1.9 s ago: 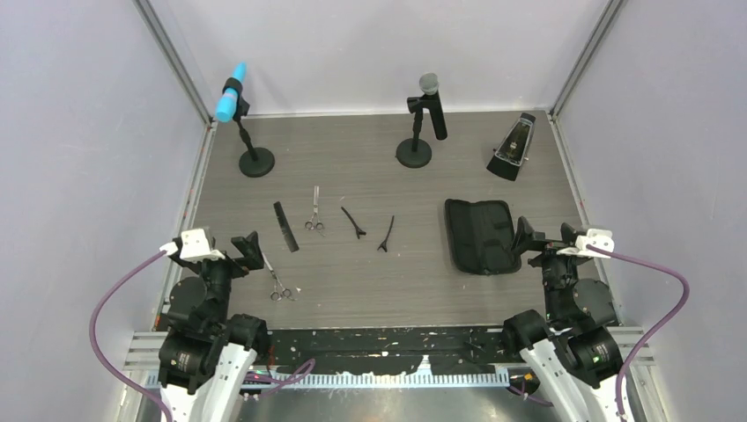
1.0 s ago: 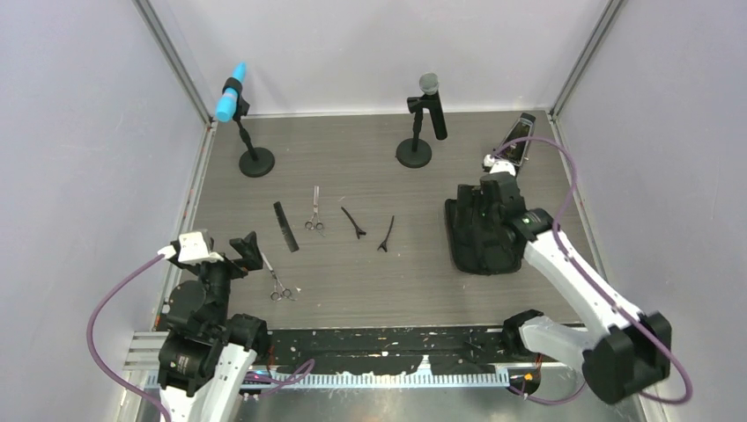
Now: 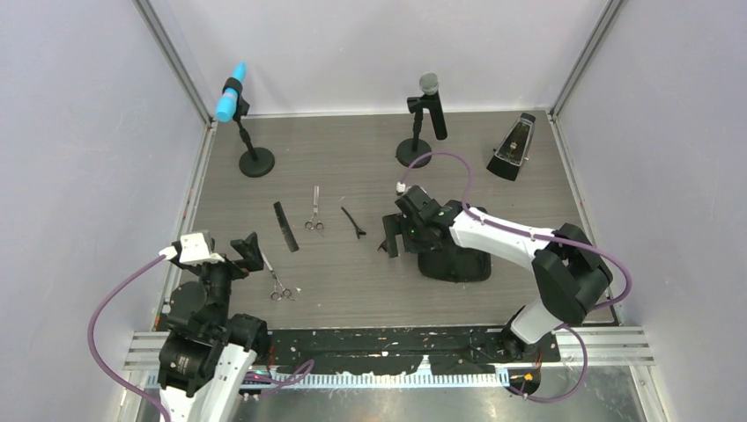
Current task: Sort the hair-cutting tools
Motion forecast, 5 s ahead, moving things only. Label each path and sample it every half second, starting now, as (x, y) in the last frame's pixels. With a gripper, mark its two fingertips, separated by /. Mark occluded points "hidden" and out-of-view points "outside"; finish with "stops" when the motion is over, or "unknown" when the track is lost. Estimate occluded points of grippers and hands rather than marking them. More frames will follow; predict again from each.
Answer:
black zip tool case: (454, 244) (452, 245) (452, 245) (452, 245) (452, 245) (452, 245) (452, 245) (451, 245) (444, 247) (439, 249) (435, 249)
black hair clip: (386, 234) (386, 234) (386, 234) (390, 235) (417, 245) (441, 259) (442, 265) (442, 272) (443, 277) (440, 280) (434, 282)
robot's left gripper: (213, 237)/(253, 231) (212, 239)/(252, 231) (212, 239)/(252, 232) (215, 238)/(255, 232) (256, 233)/(291, 232) (337, 239)/(365, 242) (394, 228)/(420, 231) (417, 227)/(434, 229) (414, 236)/(414, 236) (402, 244)/(403, 244) (402, 245)/(402, 244)
robot's right gripper: (392, 254)/(423, 248) (371, 229)/(405, 228) (376, 238)/(391, 239) (382, 241)/(384, 241) (401, 241)/(403, 241) (429, 268)/(431, 268) (433, 277)/(434, 277) (435, 278)/(436, 278) (436, 284)/(438, 284) (429, 290)/(431, 291) (425, 289)/(427, 290)

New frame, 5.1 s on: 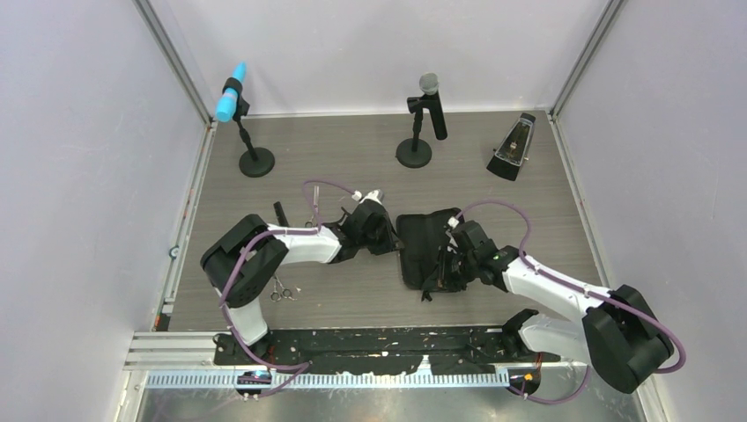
black hair clip: (433, 282) (429, 274) (426, 263) (424, 256) stops
black hair clip: (354, 223) (354, 223) (354, 223) (354, 223) (354, 223) (354, 223) (354, 223) (354, 223) (354, 223) (356, 225) (370, 226)
robot's left gripper: (402, 244)/(402, 244) (403, 243)/(404, 243) (405, 243)/(406, 243) (406, 244)/(407, 244) (406, 244)/(407, 244) (405, 246)/(405, 246) (393, 241)/(406, 240) (349, 220)/(377, 216) (346, 218)/(363, 215) (357, 227)/(358, 227) (369, 223)/(370, 223)
robot's right gripper: (425, 288)/(427, 289) (425, 280)/(427, 280) (424, 269)/(426, 269) (421, 259)/(429, 259) (423, 262)/(433, 263) (422, 264)/(424, 264) (422, 257)/(432, 258) (429, 242)/(458, 242) (434, 243)/(464, 242) (434, 243)/(464, 242) (419, 243)/(445, 240)

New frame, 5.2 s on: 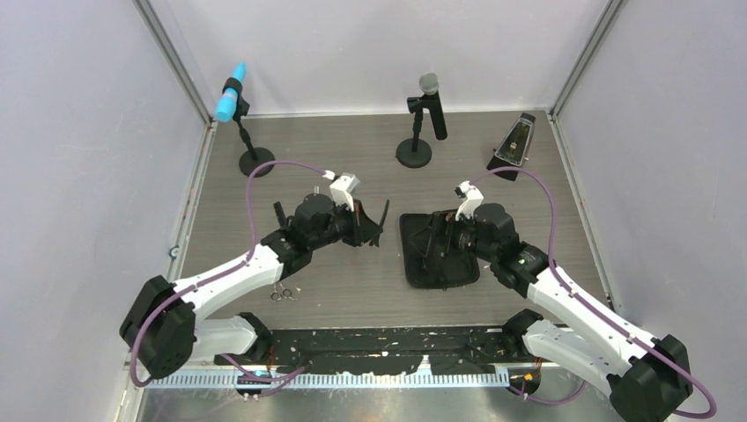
black hair clip: (381, 224) (392, 239) (398, 243) (399, 244) (394, 237) (385, 229) (377, 227) (371, 228) (367, 225) (363, 221) (363, 220)
robot's left gripper: (380, 227)/(381, 228) (384, 242)/(384, 243) (385, 252)/(385, 253) (385, 254)/(385, 255) (362, 221)/(386, 244) (360, 225)/(382, 219) (367, 234)/(384, 222) (362, 240)/(372, 225) (373, 231)/(376, 221) (376, 222)/(376, 221) (370, 222)/(371, 222)
robot's right gripper: (410, 242)/(433, 238) (403, 234)/(421, 228) (402, 243)/(412, 240) (400, 242)/(404, 241) (406, 231)/(407, 231) (399, 226)/(400, 225) (390, 224)/(391, 223) (381, 231)/(383, 230) (379, 231)/(380, 229) (378, 230)/(380, 229) (382, 228)/(403, 217)

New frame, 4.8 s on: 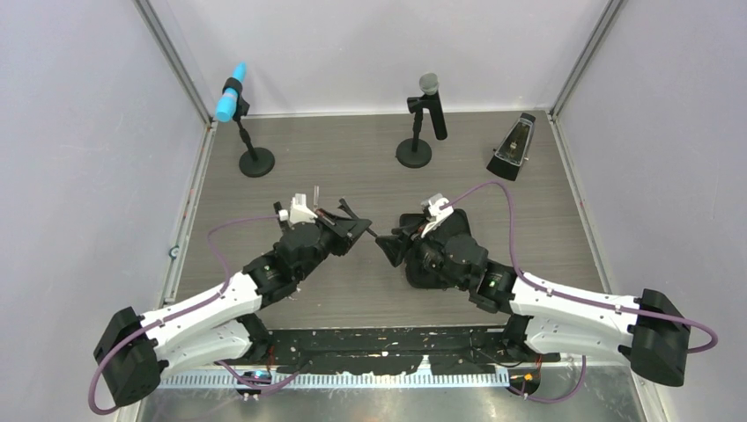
black hair clip: (358, 219) (370, 221) (381, 229) (385, 236) (404, 229) (421, 222) (419, 227) (421, 229) (422, 234) stops
robot's left gripper: (367, 221)/(367, 220) (376, 228)/(377, 228) (388, 235)/(389, 235) (390, 242)/(392, 242) (378, 238)/(401, 242) (393, 248)/(413, 250) (398, 256)/(408, 256) (406, 257)/(407, 257) stops
robot's right gripper: (376, 239)/(391, 230) (388, 201)/(411, 195) (376, 212)/(394, 208) (384, 210)/(387, 210) (407, 202)/(409, 202) (420, 201)/(422, 201) (414, 211)/(416, 211) (418, 213)/(420, 212) (419, 220)/(422, 220) (419, 227)/(421, 227) (414, 235)/(426, 235)

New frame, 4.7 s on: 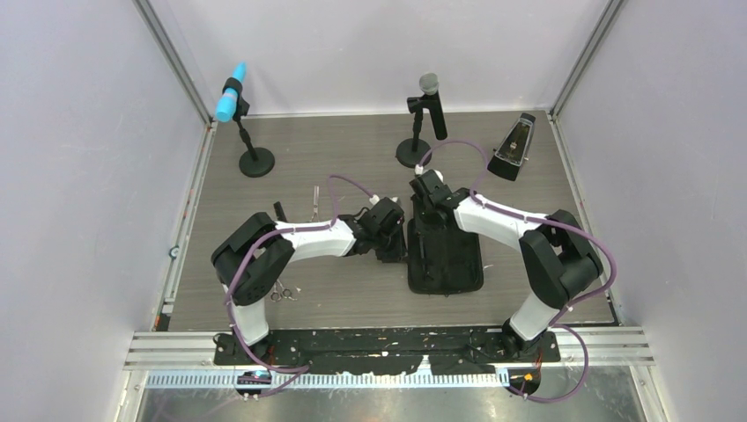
black zip tool case: (445, 254) (445, 254) (446, 255) (446, 259) (443, 260) (418, 253) (405, 249) stops
black hair clip: (426, 259) (426, 259) (426, 260) (426, 262) (423, 263) (398, 257) (386, 254) stops
black hair clip: (421, 238) (422, 239) (423, 241) (424, 245) (422, 246) (395, 242) (383, 240) stops
silver thinning scissors: (315, 210) (315, 210) (315, 210) (315, 210) (315, 210) (315, 210) hidden (315, 210) (315, 210) (317, 214) (333, 261)
robot's left gripper: (408, 259)/(409, 259) (409, 258)/(410, 258) (409, 258)/(410, 258) (409, 259)/(410, 259) (408, 260)/(408, 259) (381, 258)/(382, 258) (343, 244)/(370, 242) (300, 225)/(328, 218) (306, 201)/(321, 197) (314, 214)/(323, 212) (333, 255)/(337, 255)
robot's right gripper: (416, 231)/(422, 231) (415, 234)/(427, 233) (419, 229)/(424, 228) (418, 236)/(420, 236) (414, 238)/(425, 237) (425, 226)/(449, 224) (430, 229)/(460, 227) (436, 221)/(469, 218) (441, 219)/(475, 216) stops

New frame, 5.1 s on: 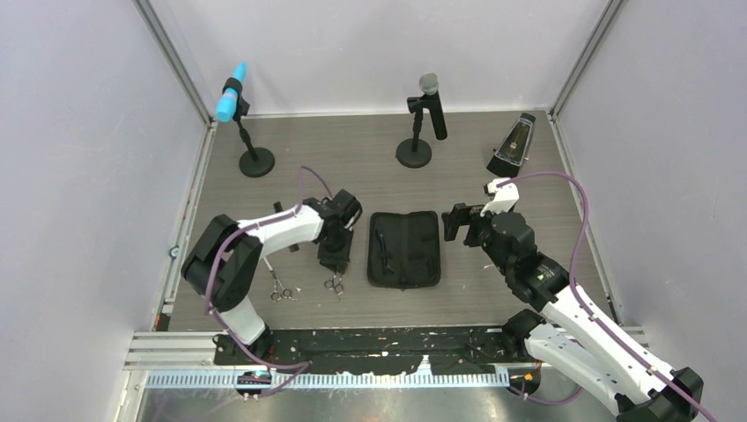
black zip tool case: (404, 249) (404, 249) (404, 249) (404, 249) (404, 249) (404, 249) (404, 249) (396, 249) (395, 249) (396, 248) (389, 255)
black hair clip: (384, 254) (384, 254) (384, 254) (384, 254) (384, 254) (384, 254) (384, 254) (375, 245) (374, 242) (375, 241) hidden
silver thinning scissors: (336, 272) (340, 278) (342, 278) (343, 272) (343, 272) (343, 273) (345, 274) (343, 282) (348, 285) (361, 288) (366, 291)
robot's left gripper: (336, 269)/(342, 269) (343, 257)/(356, 258) (350, 256)/(351, 256) (343, 248)/(354, 249) (339, 264)/(351, 265) (344, 267)/(346, 267) (347, 264)/(348, 264) (345, 272)/(346, 273) (346, 278)/(347, 278) (364, 278)/(365, 278) (370, 284)/(371, 285)
robot's right gripper: (443, 218)/(477, 214) (445, 217)/(479, 214) (445, 218)/(479, 215) (445, 218)/(479, 215) (443, 219)/(476, 216) (439, 225)/(471, 223) (425, 249)/(455, 249) (393, 281)/(419, 281) (400, 257)/(429, 253) (424, 226)/(447, 220) (426, 236)/(434, 235)

